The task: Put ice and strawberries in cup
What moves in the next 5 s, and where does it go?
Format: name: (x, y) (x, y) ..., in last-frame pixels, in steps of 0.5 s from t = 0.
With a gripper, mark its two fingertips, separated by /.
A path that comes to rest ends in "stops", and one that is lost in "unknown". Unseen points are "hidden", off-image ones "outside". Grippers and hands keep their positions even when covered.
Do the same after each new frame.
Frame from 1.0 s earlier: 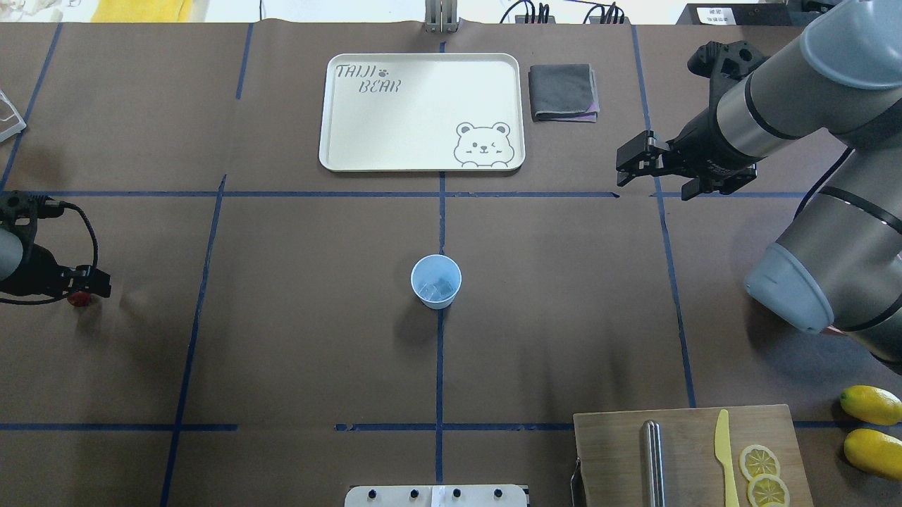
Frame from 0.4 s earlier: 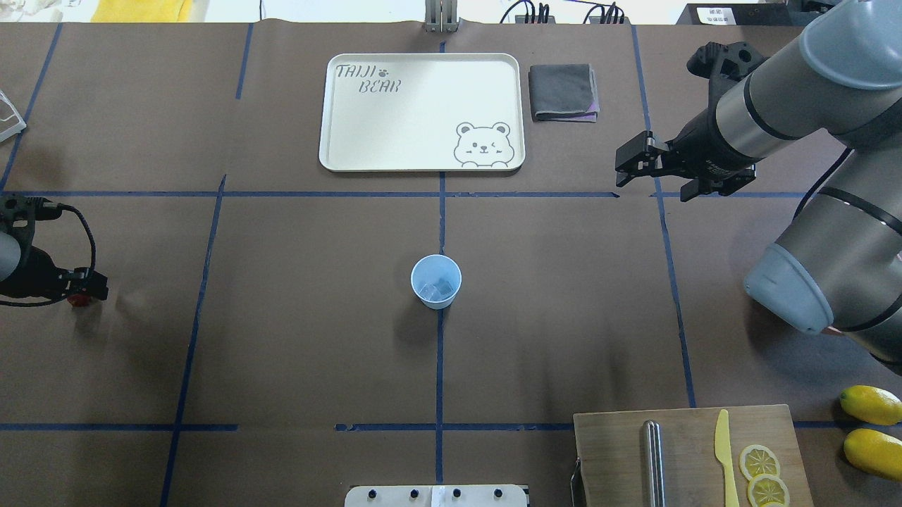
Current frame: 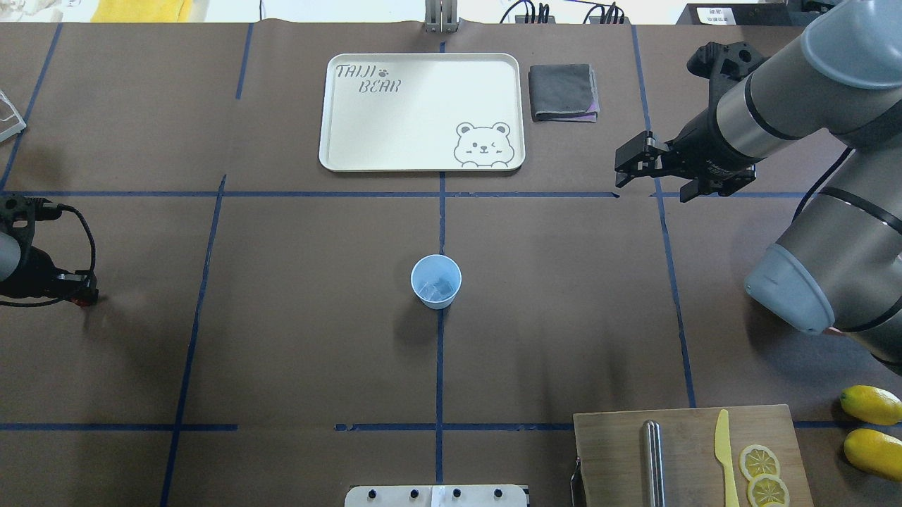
red strawberry: (83, 297) (130, 284) (276, 266) (406, 267) (432, 276) (443, 278) stops
left gripper: (94, 299)/(75, 299) (141, 285)/(121, 286) (286, 266)/(268, 269) (416, 265)/(395, 268) (441, 264)/(410, 270) (435, 252)/(389, 268) (314, 216)/(261, 227) (136, 174)/(91, 179) outside outside outside
right gripper: (619, 184)/(682, 200) (624, 183)/(689, 199) (647, 177)/(711, 194) (654, 177)/(717, 194) (654, 177)/(717, 194) (678, 170)/(741, 187) (806, 138)/(849, 152) outside outside outside outside

